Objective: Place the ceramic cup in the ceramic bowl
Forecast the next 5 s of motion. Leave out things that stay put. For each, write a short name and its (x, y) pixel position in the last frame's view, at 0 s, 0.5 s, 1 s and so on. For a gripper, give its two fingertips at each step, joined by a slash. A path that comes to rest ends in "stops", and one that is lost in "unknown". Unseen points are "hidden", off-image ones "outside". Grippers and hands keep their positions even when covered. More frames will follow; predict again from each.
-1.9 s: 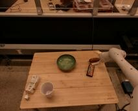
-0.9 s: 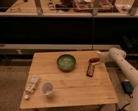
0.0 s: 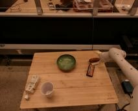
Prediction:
robot's right gripper: (96, 64)/(93, 53) (96, 65)/(93, 53) (97, 67)/(91, 56) (96, 77)/(85, 68) (94, 77)/(82, 70) (83, 80)/(69, 80) (70, 84)/(55, 91) (61, 80)/(46, 79) (62, 78)/(49, 75) (64, 80)/(51, 78) (65, 83)/(51, 83)

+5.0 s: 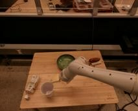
pale cup: (47, 90) (47, 90) (47, 90) (47, 90) (47, 92) (59, 81) (74, 71) (74, 70) (74, 65) (73, 59) (72, 53)
robot's right gripper: (65, 83)/(51, 83) (63, 85)/(49, 87) (62, 86)/(47, 88) (57, 89)/(48, 91) (51, 93)/(50, 93) (63, 83)/(62, 83) (77, 75)/(76, 75) (77, 75)/(76, 75) (80, 63)/(80, 63) (78, 58)/(77, 58) (75, 56)/(74, 56)

